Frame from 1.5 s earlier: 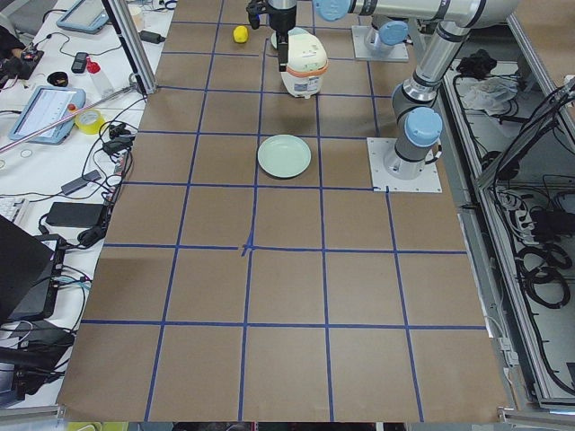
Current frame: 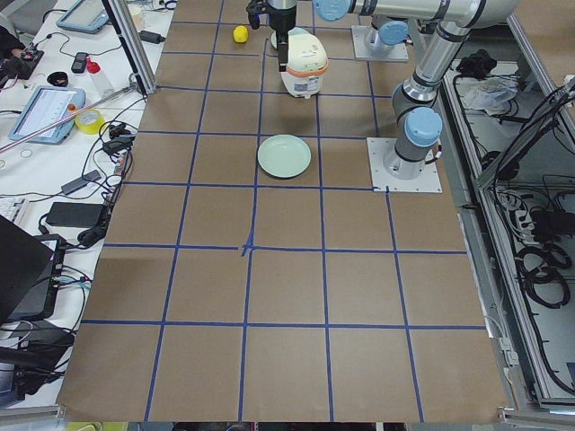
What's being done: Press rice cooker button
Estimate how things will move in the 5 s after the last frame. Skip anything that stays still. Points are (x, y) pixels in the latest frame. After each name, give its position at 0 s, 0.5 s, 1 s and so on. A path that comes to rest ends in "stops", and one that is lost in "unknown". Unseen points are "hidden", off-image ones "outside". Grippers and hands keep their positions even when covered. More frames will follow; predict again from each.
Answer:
white rice cooker lid: (305, 51) (305, 51) (305, 51) (305, 51) (305, 51) (305, 51) (305, 51) (305, 51) (306, 51) (309, 41) (310, 39)

